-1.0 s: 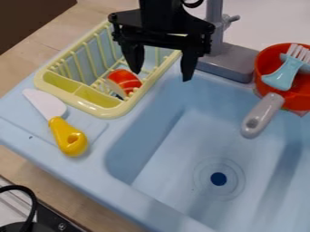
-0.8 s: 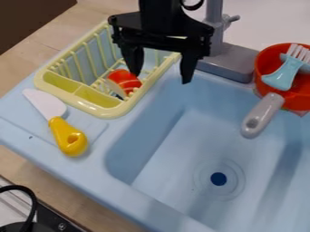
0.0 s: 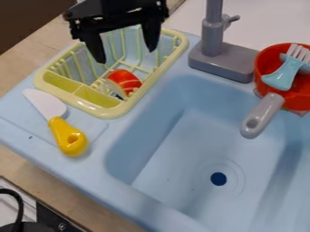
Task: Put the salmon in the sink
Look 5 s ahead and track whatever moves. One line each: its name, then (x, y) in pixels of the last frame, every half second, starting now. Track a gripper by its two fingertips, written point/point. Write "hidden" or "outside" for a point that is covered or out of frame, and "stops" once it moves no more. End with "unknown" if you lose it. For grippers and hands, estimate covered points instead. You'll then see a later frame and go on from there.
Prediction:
salmon sushi toy: (124, 85) (124, 85) (124, 85) (124, 85) (131, 77) (132, 79) (133, 80) (131, 82) (133, 73) (128, 51) (125, 53)
black robot gripper: (103, 63)/(152, 51) (114, 64)/(150, 41) (119, 66)/(143, 42) (117, 79)/(142, 55) (121, 77)/(146, 56) (115, 92)/(139, 69) (114, 94)/(139, 72) (118, 94)/(138, 76) (118, 81)/(139, 65) (108, 55)/(134, 41) (104, 55)/(135, 44)

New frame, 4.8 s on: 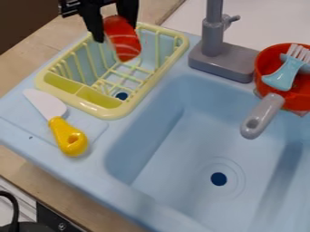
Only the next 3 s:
salmon sushi toy: (121, 39) (132, 74) (165, 113) (185, 148) (179, 154) (173, 160) (170, 164)
black robot gripper: (100, 42)/(130, 30) (109, 75)/(144, 65) (142, 110)/(180, 105) (163, 143)/(204, 143) (155, 149)/(199, 148) (146, 154)/(195, 152) (141, 158)/(192, 155)

